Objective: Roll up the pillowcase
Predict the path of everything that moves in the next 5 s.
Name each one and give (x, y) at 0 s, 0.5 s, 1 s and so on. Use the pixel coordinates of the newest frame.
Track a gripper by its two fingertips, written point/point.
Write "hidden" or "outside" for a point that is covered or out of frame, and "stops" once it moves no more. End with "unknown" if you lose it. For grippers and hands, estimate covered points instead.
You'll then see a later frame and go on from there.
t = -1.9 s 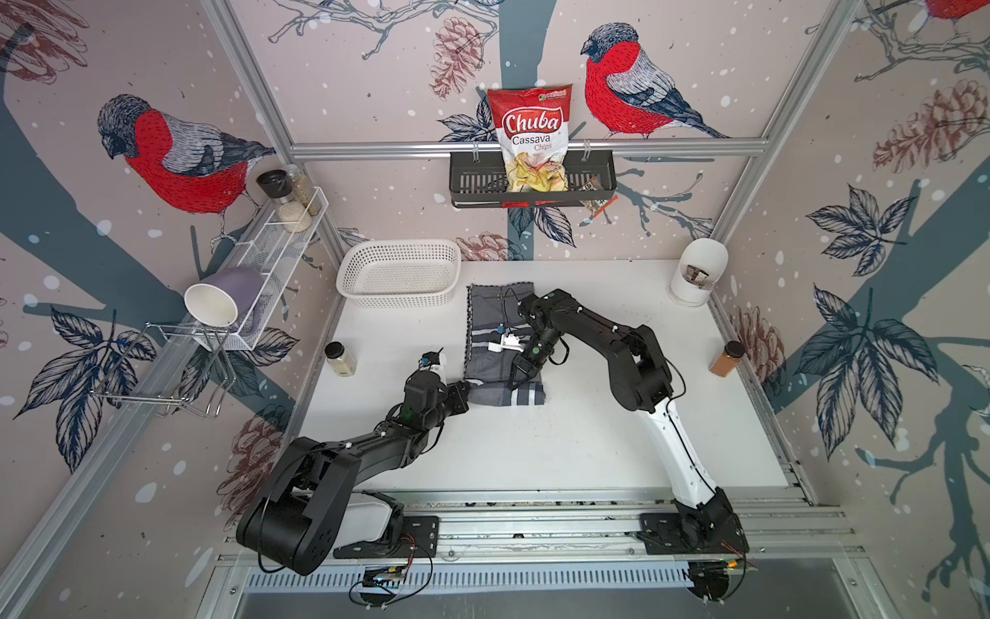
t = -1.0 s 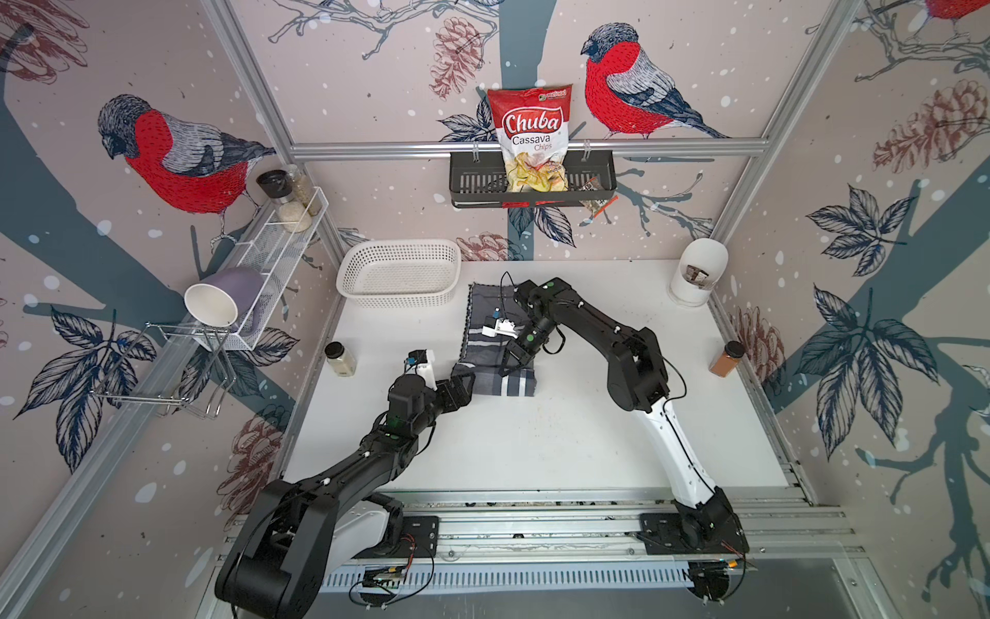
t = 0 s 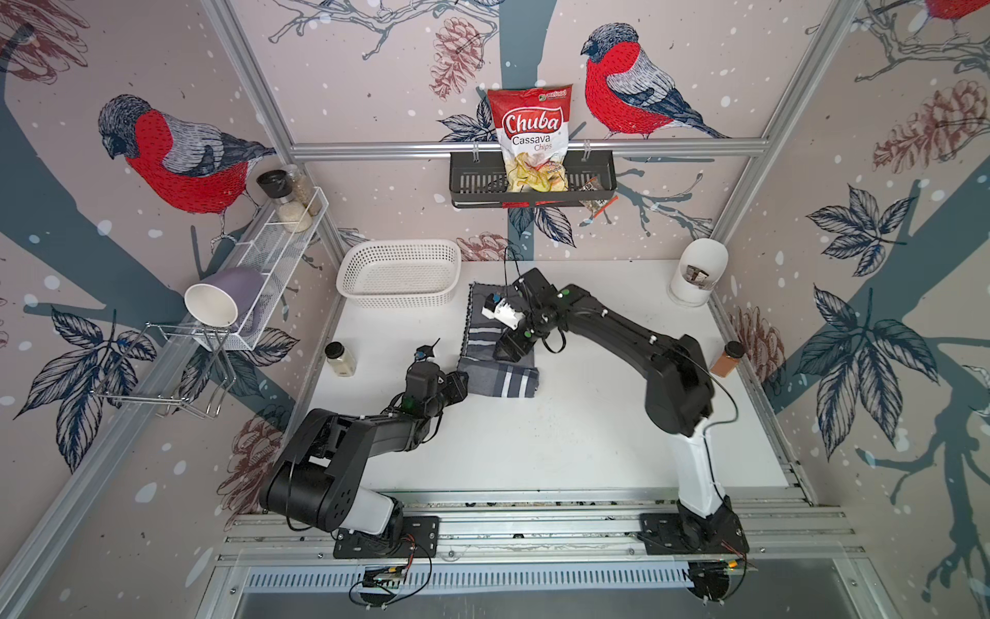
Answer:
grey striped pillowcase: (501, 340) (501, 339) (500, 342) (502, 353) (503, 362) (503, 361) (501, 357) (501, 356) (499, 366) stops
robot's left gripper: (454, 380)/(467, 375) (454, 381)/(467, 376) (433, 373)/(454, 362) (441, 378)/(461, 371) (461, 383)/(480, 381) (462, 388)/(478, 384) (459, 390)/(475, 385) (460, 387)/(476, 381) (435, 377)/(460, 364) (433, 385)/(456, 374) (450, 389)/(472, 383)
robot's right gripper: (494, 359)/(507, 341) (492, 415)/(502, 379) (504, 390)/(504, 389) (510, 408)/(510, 407) (504, 401)/(505, 401) (504, 399)/(512, 394) (504, 415)/(515, 375) (504, 427)/(510, 390) (508, 405)/(508, 403) stops

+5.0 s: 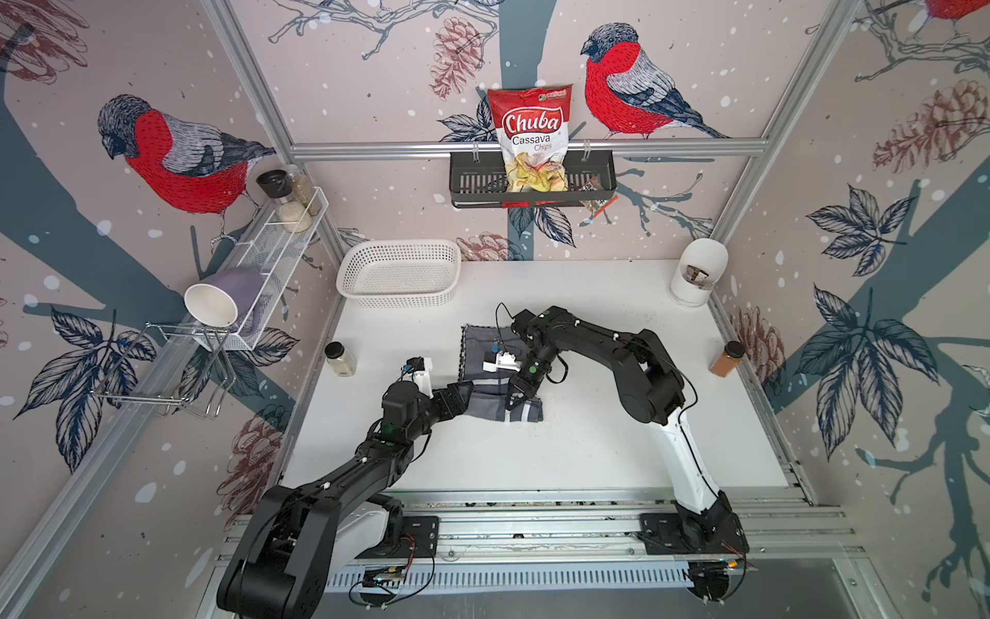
grey striped pillowcase: (500, 373) (500, 367) (498, 364) (498, 364) (497, 362) (490, 387) (490, 392) (490, 385) (489, 379) (489, 379) (492, 388)
robot's left gripper: (450, 390)/(472, 384) (458, 389)/(467, 386) (461, 385)/(468, 382) (461, 384)/(468, 382) (441, 379)/(459, 368) (426, 384)/(445, 372) (449, 389)/(467, 383) (449, 395)/(458, 391) (446, 396)/(456, 391) (446, 391)/(456, 387) (420, 386)/(437, 373)
robot's right gripper: (507, 409)/(508, 408) (505, 398)/(507, 396) (512, 399)/(524, 369) (497, 428)/(499, 393) (500, 398)/(500, 397) (496, 423)/(497, 422) (493, 418)/(494, 417) (489, 410)/(501, 403) (503, 423)/(513, 387) (497, 423)/(500, 395) (493, 406)/(494, 403)

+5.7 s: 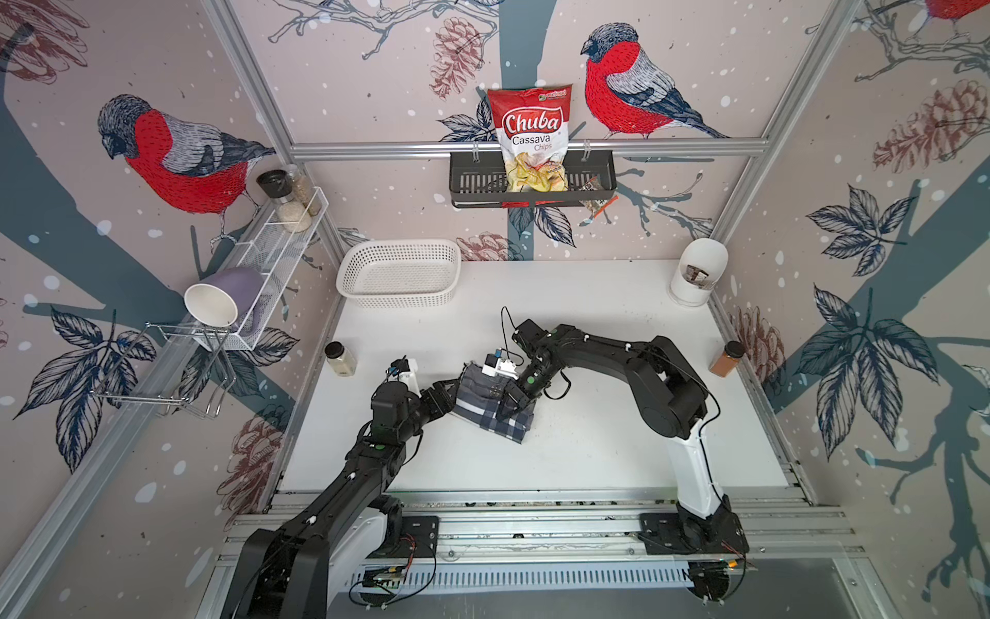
grey striped pillowcase: (495, 401) (496, 400) (496, 399) (495, 398) (489, 399) (486, 398) (497, 390) (505, 383) (508, 381) (510, 380) (498, 346)
robot's left gripper: (439, 391)/(458, 382) (449, 397)/(462, 392) (448, 397)/(460, 392) (444, 396)/(459, 389) (406, 394)/(426, 374) (416, 396)/(436, 378) (442, 392)/(460, 375) (468, 389)/(484, 374) (492, 385)/(502, 376) (504, 380)/(504, 380) (499, 353)/(500, 352)
robot's right gripper: (498, 419)/(499, 419) (496, 415)/(505, 412) (484, 447)/(496, 407) (487, 436)/(490, 417) (489, 410)/(490, 408) (491, 391)/(492, 391) (504, 381)/(504, 382) (517, 382)/(517, 383) (520, 383)/(520, 384) (525, 378)/(525, 387) (556, 351)/(556, 366)

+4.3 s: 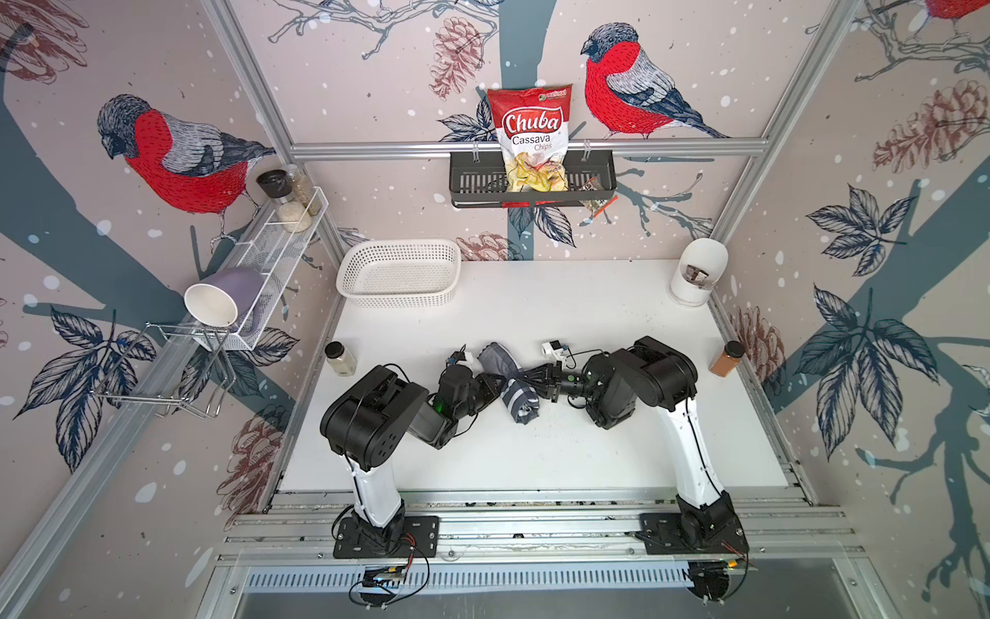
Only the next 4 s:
grey striped pillowcase: (509, 382) (512, 376) (476, 300) (421, 240) (418, 250) (416, 260) (413, 271) stops
robot's left gripper: (502, 382)/(505, 379) (502, 372)/(503, 371) (467, 296)/(468, 295) (413, 239)/(413, 238) (403, 255)/(406, 244) (385, 243)/(400, 217) (392, 342)/(428, 330) (346, 383)/(382, 365) (370, 353)/(407, 343)
robot's right gripper: (521, 381)/(521, 386) (546, 362)/(545, 381) (550, 343)/(562, 350) (543, 356)/(558, 356) (544, 352)/(560, 348) (567, 321)/(589, 318) (659, 329)/(700, 335) (659, 346)/(696, 354) (653, 344)/(690, 350)

